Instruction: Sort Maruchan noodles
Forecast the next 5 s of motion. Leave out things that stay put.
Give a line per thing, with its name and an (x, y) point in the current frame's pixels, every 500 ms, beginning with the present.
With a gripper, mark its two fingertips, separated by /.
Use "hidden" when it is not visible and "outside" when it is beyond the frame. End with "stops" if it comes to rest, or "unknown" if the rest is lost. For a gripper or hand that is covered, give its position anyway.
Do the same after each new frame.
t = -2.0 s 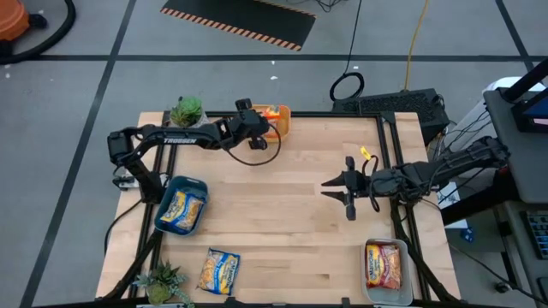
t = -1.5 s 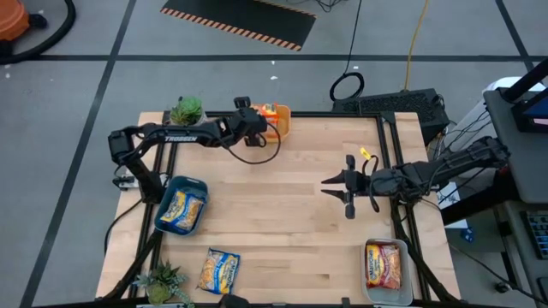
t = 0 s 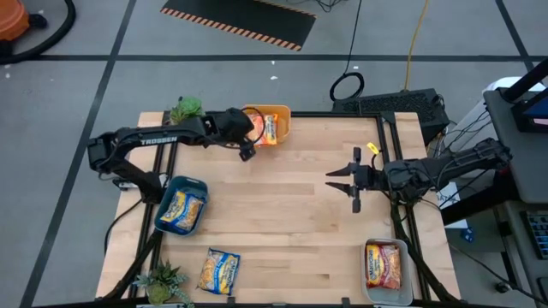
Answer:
robot's left gripper: (247, 129)/(255, 142) (258, 155)/(260, 165) (254, 150)/(256, 154) (258, 151)/(259, 155) (254, 134)/(256, 138) (261, 162)/(263, 165) (262, 202)/(262, 206) (240, 217)/(240, 222) (231, 227)/(232, 232) stops
robot's right gripper: (326, 182)/(326, 175) (327, 188)/(327, 181) (327, 188)/(327, 181) (327, 188)/(327, 181) (327, 186)/(327, 179) (327, 186)/(327, 179) (317, 192)/(317, 186) (278, 232)/(278, 225) (251, 264)/(250, 257) (243, 266)/(242, 253) (242, 262)/(239, 251)

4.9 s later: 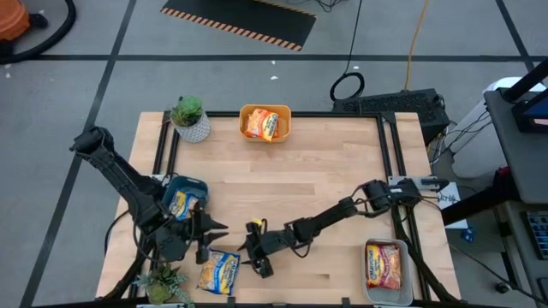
blue noodle packet: (219, 272) (219, 272) (220, 271) (225, 264) (234, 257) (240, 254) (242, 253) (246, 249) (255, 249) (266, 259) (266, 255)
robot's left gripper: (228, 228)/(229, 234) (232, 216)/(233, 221) (236, 207)/(236, 213) (234, 212)/(235, 217) (237, 216)/(238, 221) (240, 224)/(240, 235) (241, 230)/(241, 245) (242, 231)/(242, 247) (252, 239)/(249, 256) (257, 244)/(253, 260) (255, 235)/(254, 250)
robot's right gripper: (242, 263)/(239, 252) (242, 258)/(238, 248) (240, 254)/(240, 254) (242, 248)/(242, 248) (249, 240)/(249, 240) (254, 236)/(254, 236) (255, 236)/(255, 236) (256, 238)/(256, 238) (257, 243)/(257, 243) (258, 242)/(258, 242) (267, 241)/(267, 241)

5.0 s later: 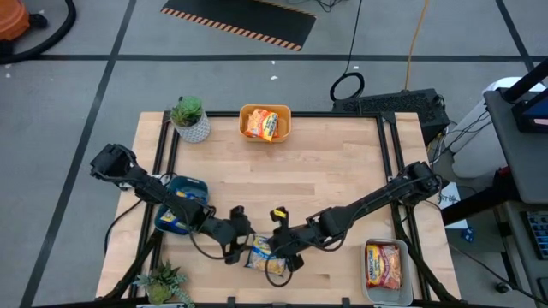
blue noodle packet: (266, 255) (267, 255) (267, 255) (265, 257) (263, 258) (264, 257) (271, 240) (273, 232) (275, 228) (276, 224) (278, 216)
robot's left gripper: (255, 235)/(254, 250) (253, 232)/(253, 246) (256, 225)/(256, 239) (256, 225)/(256, 239) (255, 225)/(255, 239) (254, 227)/(255, 241) (267, 226)/(266, 241) (274, 211)/(275, 226) (268, 206)/(271, 227) (269, 209)/(271, 229) (274, 201)/(277, 218)
robot's right gripper: (267, 241)/(267, 241) (284, 254)/(280, 244) (291, 257)/(287, 243) (290, 248)/(286, 238) (287, 256)/(283, 247) (283, 249)/(283, 249) (284, 227)/(284, 227) (285, 217)/(285, 217) (285, 215)/(285, 215) (284, 214)/(284, 214) (284, 201)/(284, 201)

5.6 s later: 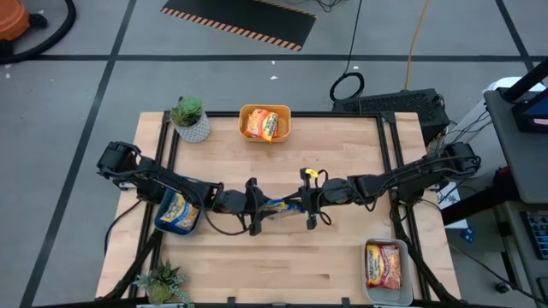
blue noodle packet: (281, 208) (260, 201) (239, 194) (210, 191) (183, 192) (179, 193) (178, 194) (180, 194) (185, 188) (190, 179) (189, 185)
robot's left gripper: (276, 203)/(277, 213) (276, 206)/(277, 211) (251, 196)/(253, 200) (207, 188)/(209, 191) (175, 191)/(179, 193) (172, 192)/(176, 194) (172, 192)/(175, 194) (171, 193)/(175, 195) (179, 185)/(182, 188) (186, 173)/(186, 179) (186, 175)/(185, 180)
robot's right gripper: (282, 199)/(282, 199) (284, 198)/(284, 197) (311, 190)/(311, 182) (322, 195)/(322, 188) stops

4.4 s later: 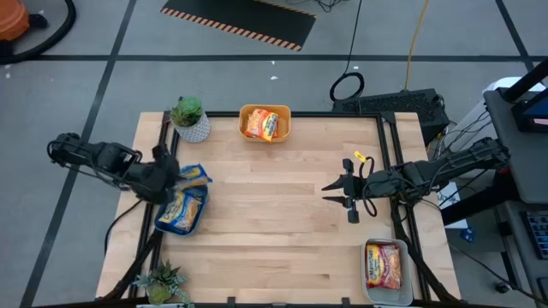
blue noodle packet: (190, 178) (189, 184) (189, 187) (190, 189) (201, 187) (213, 181) stops
blue plastic bin: (181, 207) (181, 207) (181, 207) (182, 207) (190, 205) (202, 198) stops
blue noodle packet: (182, 210) (182, 210) (182, 210) (182, 210) (189, 209) (200, 202) stops
robot's left gripper: (185, 173)/(186, 178) (186, 175)/(185, 180) (188, 178)/(187, 183) (189, 178)/(187, 183) (202, 182)/(200, 187) (211, 172)/(210, 177) (209, 170)/(208, 175) (209, 162)/(208, 178) (194, 149)/(202, 165) (215, 144)/(221, 161) (221, 148)/(225, 165)
robot's right gripper: (322, 196)/(322, 189) (322, 196)/(322, 189) (322, 196)/(322, 189) (322, 196)/(322, 189) (322, 196)/(322, 189) (322, 196)/(322, 189) (322, 196)/(322, 189) (322, 196)/(322, 189) (322, 193)/(322, 186) (329, 184)/(329, 177) (336, 175)/(336, 168)

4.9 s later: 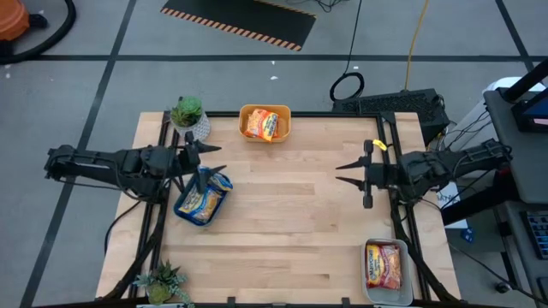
robot's left gripper: (223, 148)/(227, 166) (218, 157)/(219, 162) (217, 165)/(217, 167) (216, 171)/(216, 173) (216, 175)/(216, 178) stops
robot's right gripper: (335, 177)/(335, 170) (334, 174)/(334, 174) (335, 183)/(335, 183) (332, 184)/(332, 184) (332, 182)/(332, 182) (332, 184)/(332, 184) (334, 188)/(334, 188) (336, 188)/(336, 188) (340, 190)/(340, 190) (346, 193)/(346, 193) (344, 188)/(344, 188)

